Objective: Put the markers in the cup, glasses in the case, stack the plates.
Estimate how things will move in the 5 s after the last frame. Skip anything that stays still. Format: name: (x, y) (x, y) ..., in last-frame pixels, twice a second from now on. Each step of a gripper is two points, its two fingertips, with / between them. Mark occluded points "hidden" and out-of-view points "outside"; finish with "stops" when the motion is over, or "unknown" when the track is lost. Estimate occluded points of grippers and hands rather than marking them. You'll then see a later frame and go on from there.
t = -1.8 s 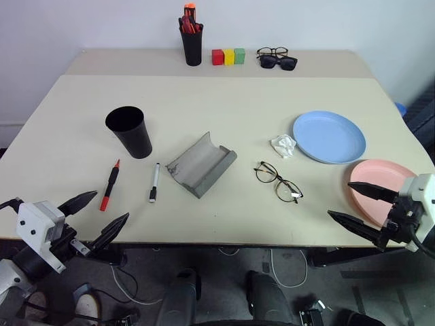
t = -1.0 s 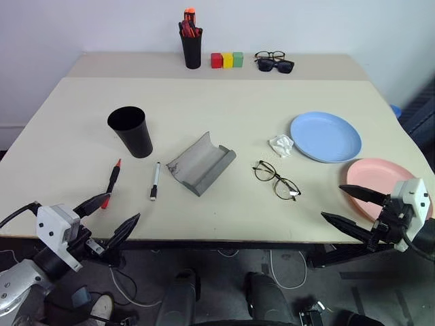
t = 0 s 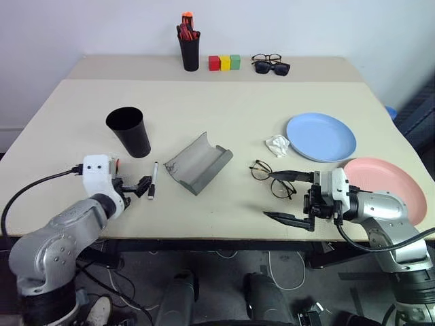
white marker with black cap: (155, 182) (155, 182) (151, 182) (145, 104) hidden hidden (135, 128) stops
red and black marker: (110, 184) hidden hidden (110, 184) hidden hidden (109, 183) (109, 183) (116, 183) (126, 183) (126, 183)
left gripper: (112, 173)/(150, 177) (133, 175)/(157, 178) (148, 179)/(154, 180) (141, 102)/(147, 102) (122, 92)/(142, 94) (110, 88)/(142, 91) (100, 164)/(126, 168) (90, 176)/(106, 182) (96, 169)/(109, 174) (106, 162)/(118, 166) (126, 167)/(134, 172)
right gripper: (263, 213)/(268, 175) (264, 199)/(271, 164) (262, 195)/(271, 160) (258, 189)/(268, 155) (256, 187)/(267, 154) (255, 186)/(266, 153) (252, 188)/(262, 156) (249, 196)/(255, 163) (249, 199)/(255, 165) stops

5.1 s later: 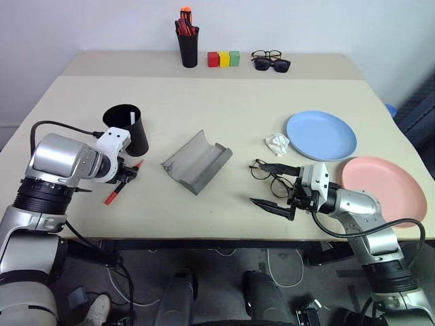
white marker with black cap: (135, 128) (135, 128) (135, 128) (135, 128) (135, 128) hidden (125, 127) stops
red and black marker: (126, 183) (146, 191) (126, 72) (121, 74) (122, 99) (129, 122) stops
gray glasses case: (198, 164) (198, 164) (198, 164) (198, 164) (198, 164) (198, 164) (198, 164) (199, 164) (193, 157) (202, 156) (215, 158)
left gripper: (130, 169)/(137, 174) (153, 177)/(158, 181) (124, 60)/(130, 61) (117, 61)/(123, 62) (126, 84)/(135, 86) (175, 98)/(200, 103) (209, 163)/(224, 170) (207, 170)/(215, 174) (197, 168)/(204, 172) (199, 170)/(205, 174) (209, 173)/(213, 177)
right gripper: (249, 198)/(258, 166) (249, 194)/(258, 161) (255, 164)/(273, 133) (258, 154)/(275, 124) (261, 152)/(277, 123) (263, 156)/(279, 128) (277, 161)/(298, 134) (282, 161)/(305, 136) (283, 160)/(306, 135) (283, 161)/(307, 137) (284, 163)/(307, 139)

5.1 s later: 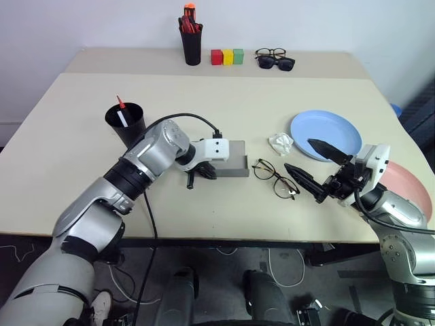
gray glasses case: (219, 159) (229, 160) (232, 160) (234, 162) (232, 164) (232, 164) (232, 164) (217, 168) (214, 168) stops
round thin-framed glasses: (276, 179) (276, 179) (276, 179) (276, 179) (276, 179) (276, 179) (276, 179) (271, 177) (276, 158) (228, 145) (210, 150)
left gripper: (213, 175)/(217, 179) (223, 177)/(227, 180) (226, 176)/(230, 180) (227, 178)/(231, 183) (221, 162)/(226, 181) (208, 158)/(214, 182) (201, 161)/(210, 186) (198, 160)/(208, 184) (185, 165)/(197, 187) (162, 173)/(177, 191) (155, 172)/(172, 190)
right gripper: (284, 164)/(307, 140) (285, 171)/(307, 146) (285, 171)/(307, 147) (284, 172)/(305, 148) (276, 172)/(296, 150) (269, 178)/(283, 161) (267, 185)/(278, 168) (267, 178)/(269, 173) (273, 158)/(274, 154) (226, 147)/(228, 143) (207, 152)/(209, 148)

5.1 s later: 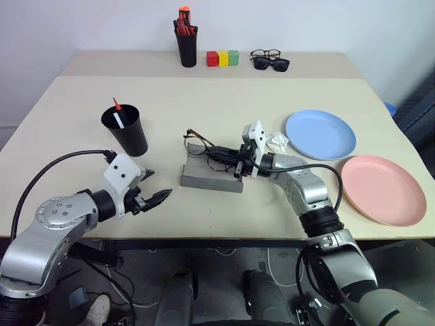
gray glasses case: (213, 168) (213, 168) (213, 168) (214, 169) (215, 172) (215, 169) (215, 173) (214, 180) stops
round thin-framed glasses: (208, 151) (215, 170) (217, 168) (218, 169) (218, 171) (218, 170) (218, 173) (217, 177) hidden hidden hidden
pink plate: (385, 192) (385, 192) (385, 192) (385, 192) (385, 192) (385, 192) (385, 192) (385, 192) (385, 192) (384, 190) (381, 183)
left gripper: (155, 172)/(172, 190) (154, 171)/(173, 188) (177, 144)/(188, 154) (202, 125)/(205, 127) (211, 153)/(213, 156) (214, 173)/(217, 177) (216, 133)/(219, 136) (212, 168)/(216, 172) (225, 177)/(229, 186) (248, 158)/(252, 177) (249, 150)/(255, 178)
right gripper: (205, 153)/(207, 149) (207, 179)/(213, 158) (233, 178)/(246, 157) (265, 178)/(280, 159) (287, 188)/(304, 170) (330, 223)/(345, 198) (324, 218)/(338, 191) (322, 214)/(336, 189) (326, 200)/(345, 180) (336, 188)/(354, 177) (341, 189)/(350, 183)

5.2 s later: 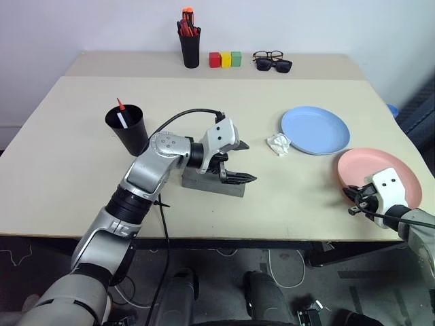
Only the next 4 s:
pink plate: (379, 181) (352, 130) (320, 124) (315, 126) stops
crumpled white tissue: (279, 144) (279, 144) (279, 144) (279, 144) (278, 144) (277, 144) (277, 138) (307, 113) (317, 129)
left gripper: (249, 147)/(257, 178) (240, 143)/(252, 171) (229, 144)/(243, 170) (224, 144)/(240, 169) (219, 141)/(236, 165) (215, 137)/(233, 162) (216, 137)/(235, 161) (218, 138)/(237, 162) (179, 120)/(207, 141)
right gripper: (343, 190)/(349, 186) (321, 145)/(326, 141) (290, 133)/(304, 120) (268, 138)/(284, 123) (267, 138)/(278, 127) (271, 138)/(277, 131) (277, 123)/(281, 119) (302, 96)/(309, 90) (315, 101)/(339, 86)

